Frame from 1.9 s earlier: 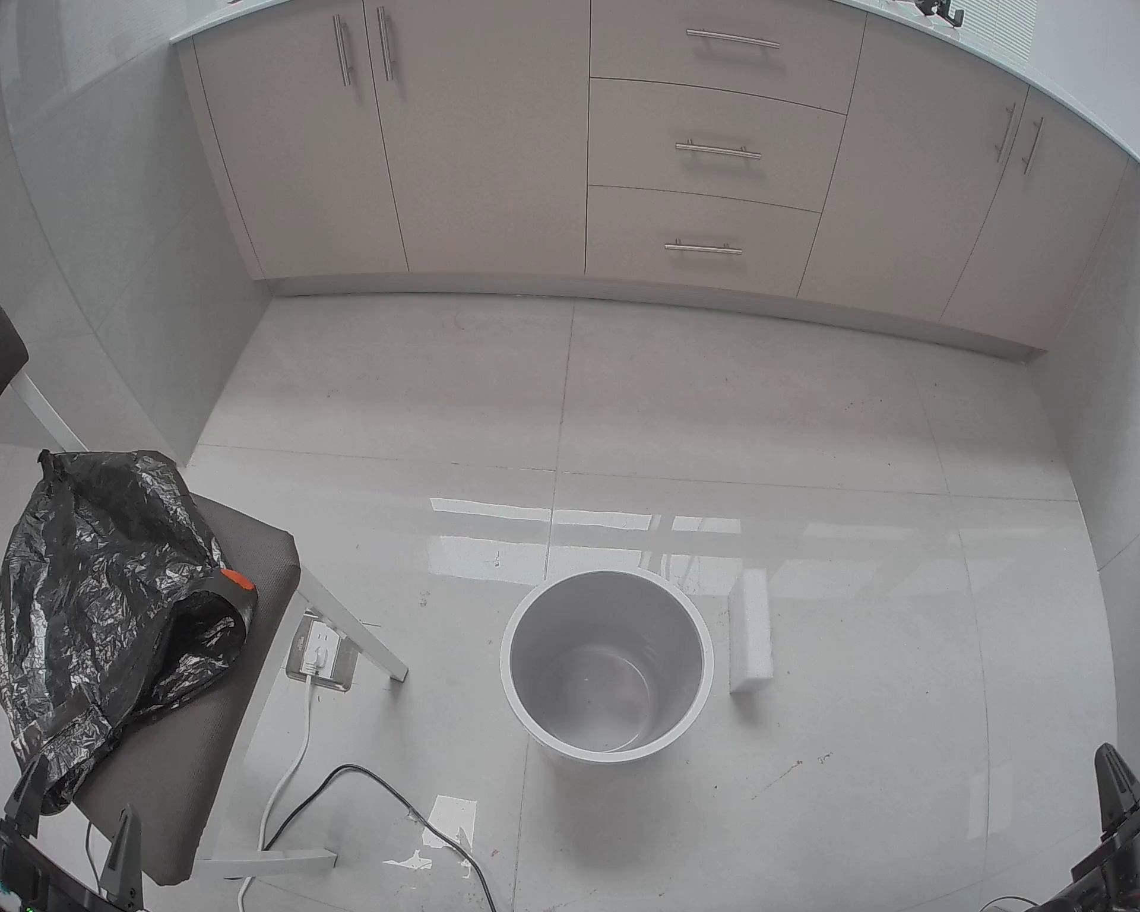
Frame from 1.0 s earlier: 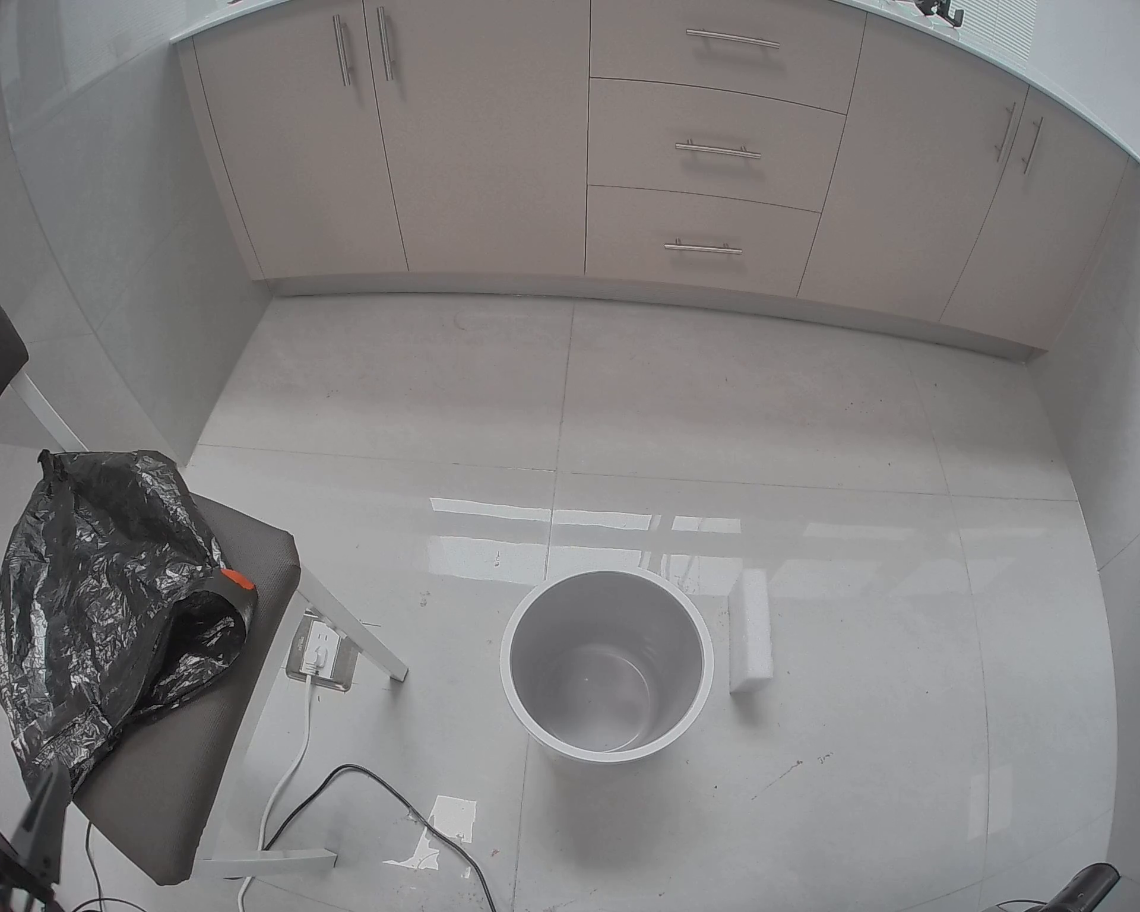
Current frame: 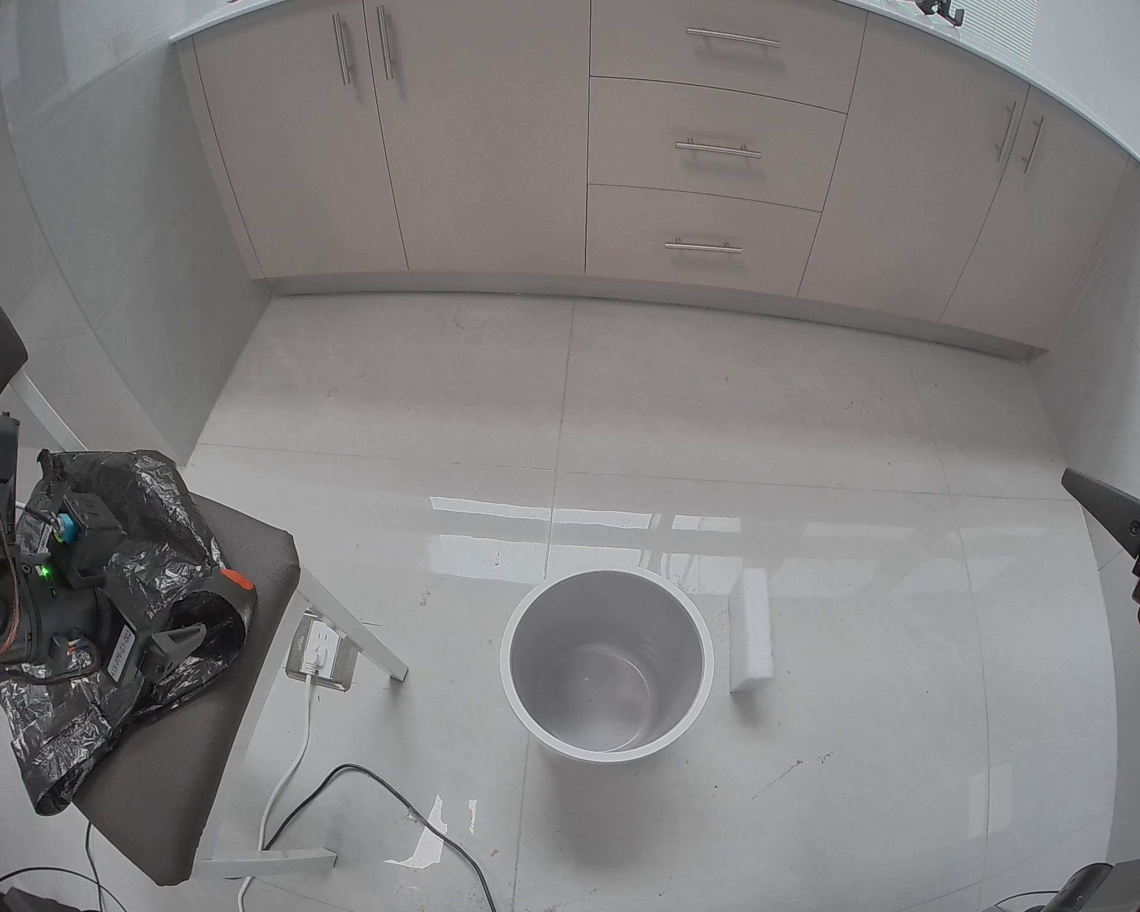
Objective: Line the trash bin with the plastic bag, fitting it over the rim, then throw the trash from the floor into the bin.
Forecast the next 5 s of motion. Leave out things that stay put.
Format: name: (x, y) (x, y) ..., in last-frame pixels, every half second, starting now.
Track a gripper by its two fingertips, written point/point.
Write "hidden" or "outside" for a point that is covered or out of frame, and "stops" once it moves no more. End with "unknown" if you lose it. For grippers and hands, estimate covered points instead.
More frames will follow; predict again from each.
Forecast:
black plastic bag: (114, 609) (114, 609) (114, 609) (114, 609) (111, 606) (121, 595) (167, 560) (328, 465) (421, 387) (495, 349) (524, 370)
robot's left gripper: (123, 545)/(199, 633) (149, 550)/(217, 639) (155, 528)/(218, 613) (167, 505)/(230, 587) (193, 517)/(234, 569) (220, 512)/(223, 515) (247, 375)/(251, 373) (332, 204)/(335, 198) (399, 114)/(403, 108) (493, 89)/(498, 83) (524, 97)/(529, 91)
robot's right gripper: (1069, 475)/(1070, 476) (1063, 479)/(1065, 479) (1056, 485)/(1058, 485) (1061, 481)/(1062, 481) (1060, 481)/(1062, 481) (1039, 512)/(1041, 511) (1025, 528)/(1027, 527) (942, 510)/(959, 507) (759, 539)/(827, 522) (606, 628)/(695, 588) (508, 653)/(614, 615)

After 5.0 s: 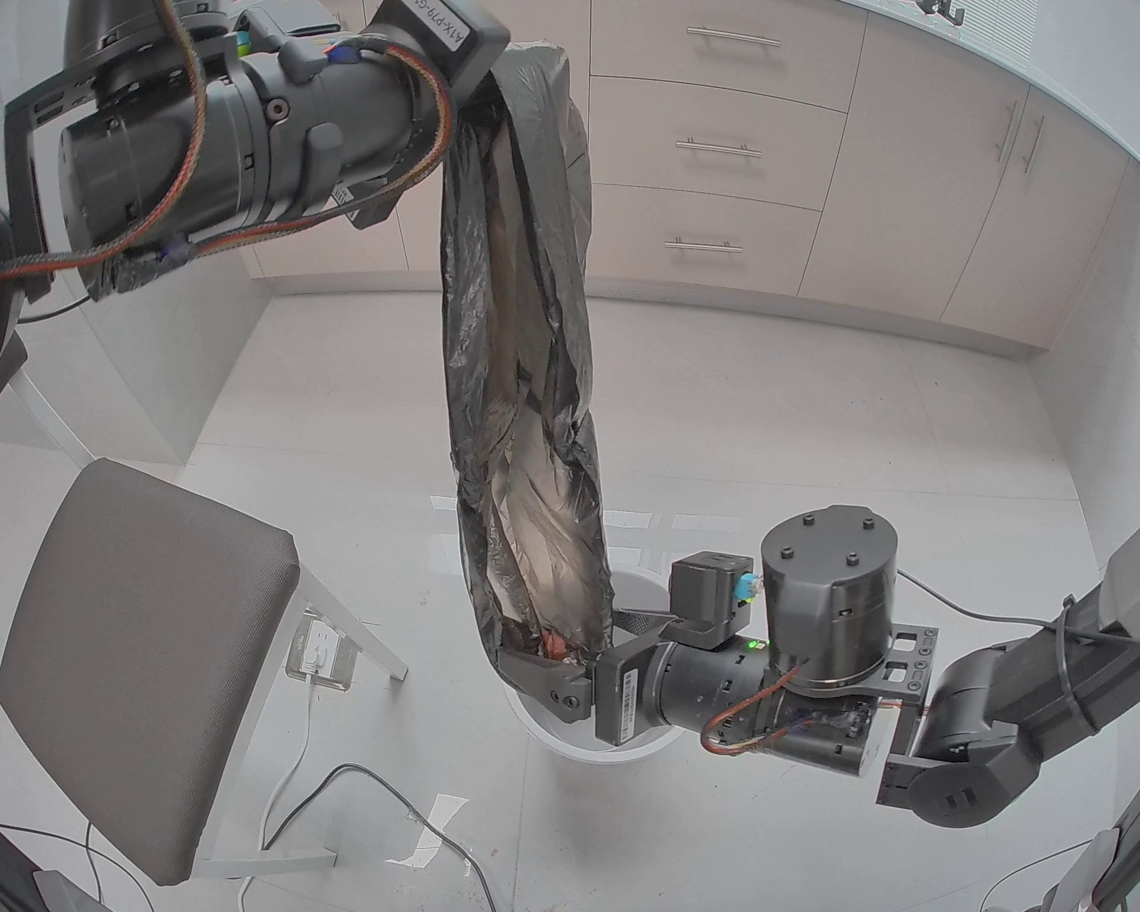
black plastic bag: (524, 370) (517, 365) (523, 368) (530, 358) (558, 420) (598, 552) (613, 641) (586, 673) (550, 684) (539, 688) (537, 684)
robot's left gripper: (524, 97)/(529, 91) (527, 96)/(532, 90) (528, 98)/(533, 92) (527, 97)/(532, 92) (515, 165)/(520, 159) (532, 350)/(537, 346) (534, 454)/(538, 450) (498, 480)/(503, 477) (459, 508)/(463, 505) (434, 517)/(438, 513) (447, 529)/(452, 526)
robot's right gripper: (508, 653)/(614, 615) (512, 634)/(618, 606) (515, 603)/(623, 580) (560, 612)/(586, 606) (637, 702)/(641, 700) (706, 767)/(709, 765) (725, 840)/(728, 839) (685, 862)/(688, 860) (653, 877)/(656, 874) (630, 868)/(633, 865) (631, 826)/(634, 825)

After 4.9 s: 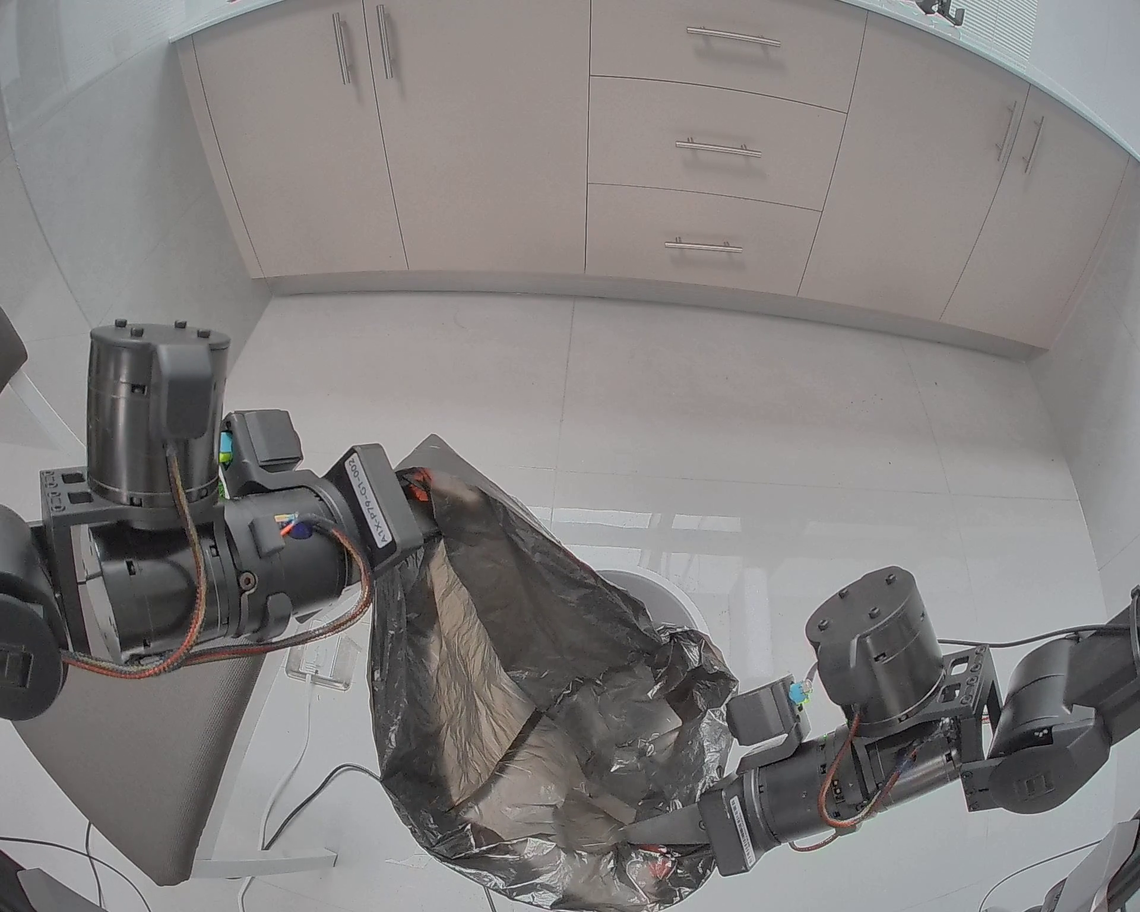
black plastic bag: (534, 689) (545, 663) (559, 646) (574, 631) (582, 623) (577, 625) (573, 627) (579, 632) (599, 657) (623, 676) (621, 672)
robot's left gripper: (445, 525)/(449, 522) (466, 518)/(471, 515) (507, 511)/(511, 508) (516, 520)/(520, 517) (528, 527)/(532, 525) (522, 541)/(526, 540) (515, 546)/(519, 544) (521, 560)/(525, 558) (549, 606)/(552, 605) (579, 628)/(583, 626) (539, 602)/(543, 601)
robot's right gripper: (631, 833)/(634, 831) (627, 772)/(630, 771) (624, 713)/(627, 712) (638, 684)/(641, 683) (637, 649)/(640, 648) (628, 643)/(630, 643) (620, 643)/(623, 643) (631, 634)/(634, 634) (657, 658)/(660, 658) (688, 691)/(691, 690) (707, 701)/(710, 700)

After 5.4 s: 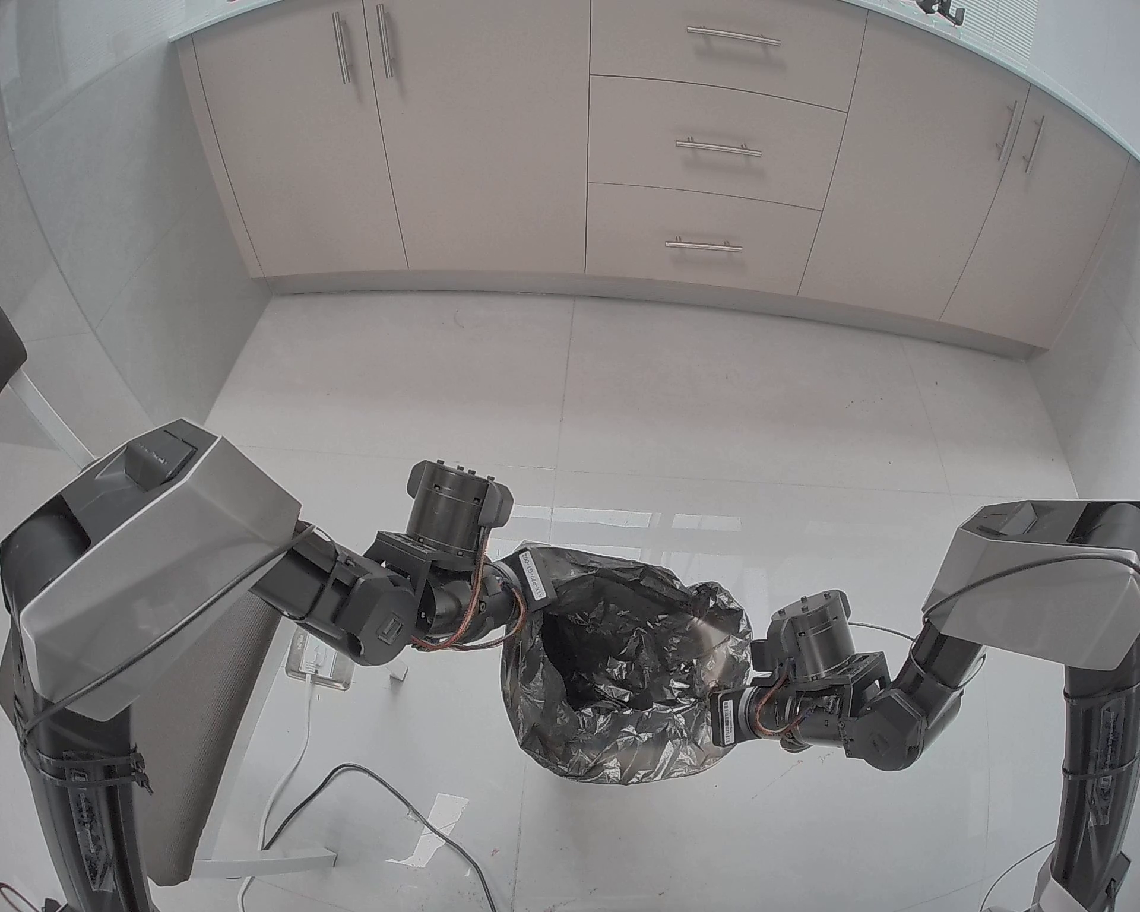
black plastic bag: (620, 664) (612, 662) (607, 658) (605, 653) stops
robot's left gripper: (530, 600)/(534, 598) (533, 608)/(536, 606) (528, 597)/(531, 596) (522, 599)/(526, 599) (526, 589)/(530, 588) (524, 592)/(527, 591) (526, 585)/(530, 584) (496, 598)/(556, 592) (441, 582)/(523, 572) (427, 590)/(506, 580) (429, 600)/(507, 591)
robot's right gripper: (714, 703)/(718, 702) (683, 701)/(758, 685) (674, 633)/(748, 623) (656, 609)/(728, 598) (620, 583)/(694, 566) (613, 555)/(687, 536) (618, 550)/(691, 531) (619, 551)/(692, 532) (621, 545)/(694, 527) (630, 540)/(702, 523) (636, 549)/(706, 532)

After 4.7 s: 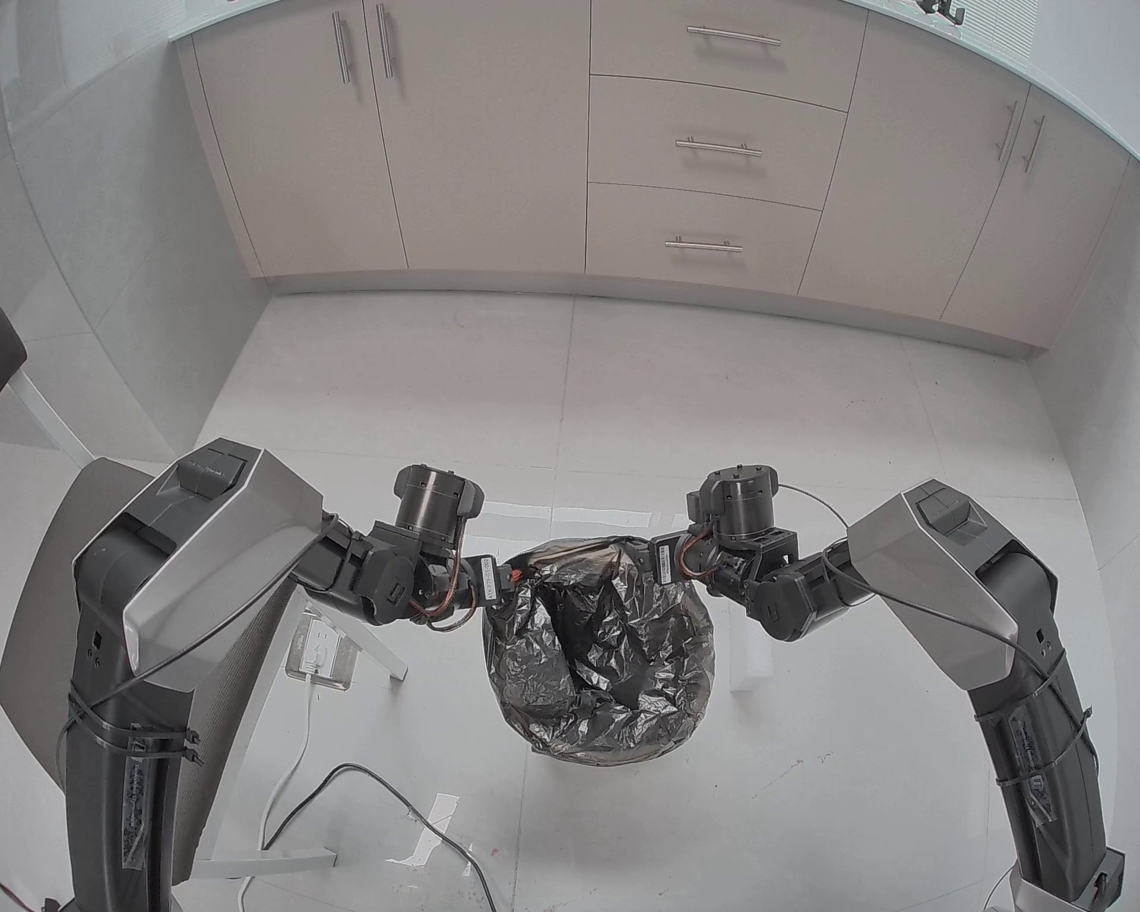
robot's left gripper: (428, 596)/(506, 586) (427, 603)/(504, 594) (425, 614)/(500, 605) (419, 613)/(495, 603) (399, 610)/(482, 596) (459, 648)/(548, 643) (453, 654)/(536, 658) (441, 662)/(521, 670) (445, 667)/(524, 675) (455, 664)/(536, 673) (464, 619)/(548, 624)
robot's right gripper: (634, 544)/(705, 528) (640, 549)/(709, 533) (649, 550)/(718, 535) (652, 538)/(722, 524) (646, 576)/(722, 555) (651, 590)/(728, 567) (651, 599)/(727, 577) (654, 609)/(729, 587) (644, 602)/(717, 581) (653, 604)/(722, 586) (655, 613)/(724, 594)

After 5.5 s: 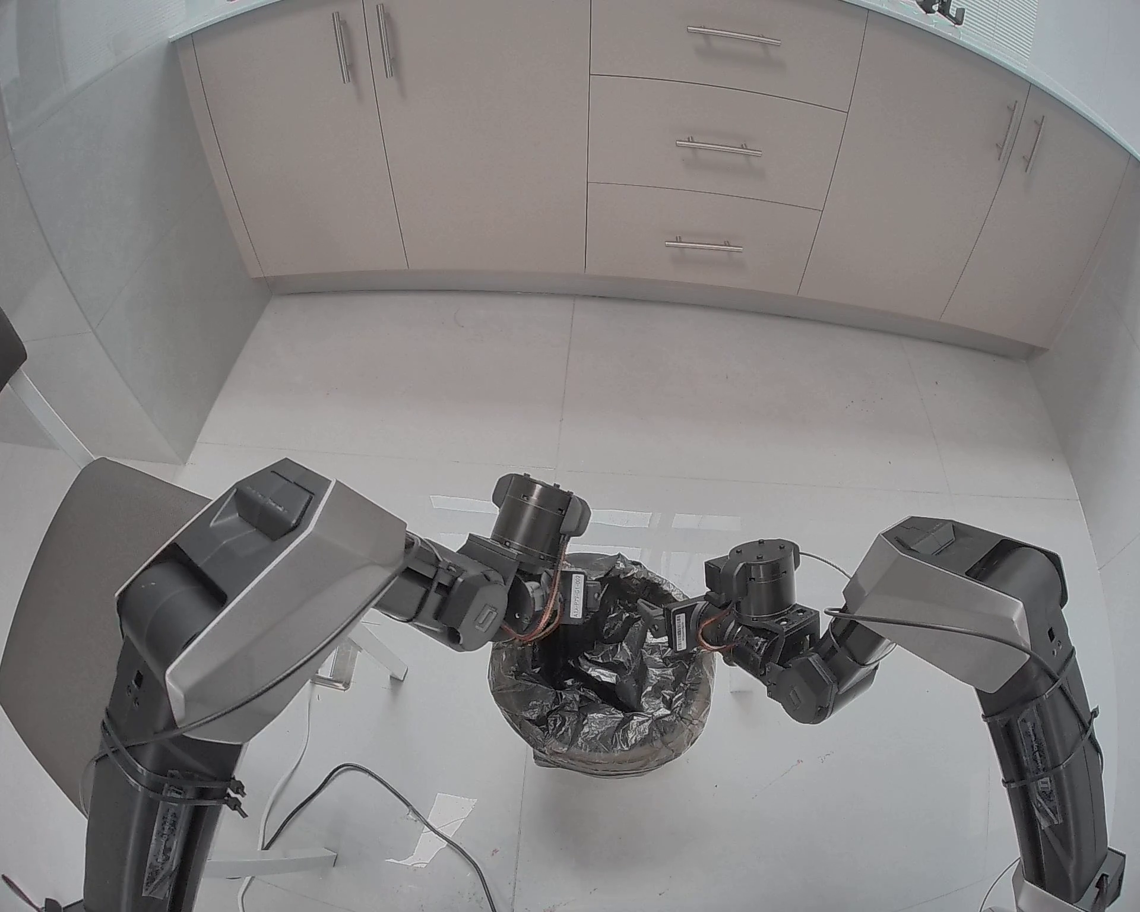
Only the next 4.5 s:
robot's left gripper: (501, 591)/(586, 596) (503, 586)/(584, 596) (500, 592)/(579, 603) (488, 538)/(577, 545) (439, 419)/(559, 418) (83, 365)/(185, 330) outside outside/(51, 750) (24, 765)/(105, 793) (12, 766)/(81, 777)
robot's right gripper: (647, 603)/(718, 584) (651, 594)/(723, 576) (656, 592)/(728, 574) (663, 595)/(736, 576) (680, 574)/(756, 558) (711, 510)/(786, 504) (718, 483)/(792, 480) (714, 486)/(785, 484) (714, 495)/(782, 492) (714, 510)/(780, 506)

